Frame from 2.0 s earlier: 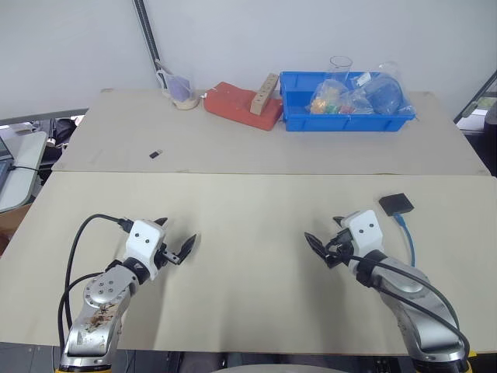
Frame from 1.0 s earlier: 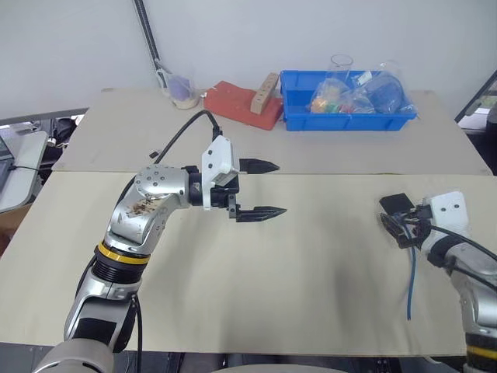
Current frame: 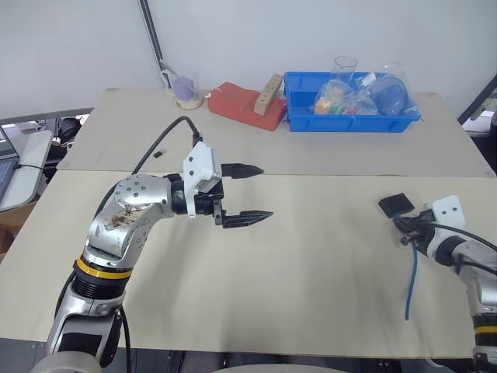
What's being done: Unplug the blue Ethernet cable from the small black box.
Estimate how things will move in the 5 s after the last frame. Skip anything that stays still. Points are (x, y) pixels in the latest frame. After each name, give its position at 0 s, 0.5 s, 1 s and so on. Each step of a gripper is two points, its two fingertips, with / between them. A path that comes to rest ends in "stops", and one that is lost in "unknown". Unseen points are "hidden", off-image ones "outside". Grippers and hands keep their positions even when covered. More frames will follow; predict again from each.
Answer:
small black box: (396, 205) (279, 155) (245, 167) (236, 167) (237, 170) (241, 176) (242, 175) (244, 175) (244, 175) (253, 188) (243, 182)
blue Ethernet cable: (414, 267) (342, 179) (309, 169) (301, 169) (301, 173) (304, 181) (307, 181) (308, 183) (312, 190) (323, 199) (308, 192)
left gripper: (264, 171)/(274, 213) (215, 146)/(233, 171) (223, 151)/(240, 174) (239, 160)/(243, 173) (239, 163)/(243, 176) (244, 169)/(247, 183) (245, 168)/(248, 182) (247, 168)/(250, 182) (247, 168)/(250, 183) (255, 181)/(258, 196) (246, 175)/(248, 190)
right gripper: (392, 219)/(397, 216) (293, 167)/(293, 160) (262, 170)/(262, 162) (253, 169)/(253, 162) (255, 177)/(254, 160) (266, 185)/(269, 152) (263, 189)/(266, 171) (262, 187)/(263, 172) (262, 186)/(267, 178) (273, 200)/(276, 191) (279, 204)/(280, 182)

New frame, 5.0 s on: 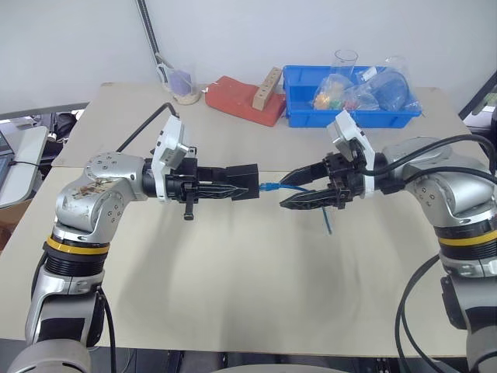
small black box: (243, 182) (245, 183) (245, 183) (245, 183) (245, 185) (245, 185) (237, 186) (224, 211) (211, 212) (191, 200) (179, 189)
blue Ethernet cable: (308, 192) (309, 194) (310, 194) (310, 194) (313, 199) (313, 197) (352, 207) (330, 238) (326, 236) stops
left gripper: (246, 175)/(248, 190) (248, 176)/(250, 190) (248, 176)/(250, 190) (248, 176)/(251, 190) (248, 178)/(251, 192) (248, 178)/(252, 193) (240, 180)/(242, 194) (228, 204)/(231, 217) (214, 206)/(218, 218) (193, 193)/(199, 202) (178, 182)/(187, 188)
right gripper: (279, 204)/(280, 182) (267, 193)/(268, 179) (263, 193)/(264, 182) (261, 193)/(262, 183) (261, 193)/(262, 187) (262, 194)/(262, 187) (301, 197)/(301, 192) (274, 226)/(275, 222) (278, 242)/(279, 216) (272, 228)/(277, 193) (263, 205)/(276, 169)

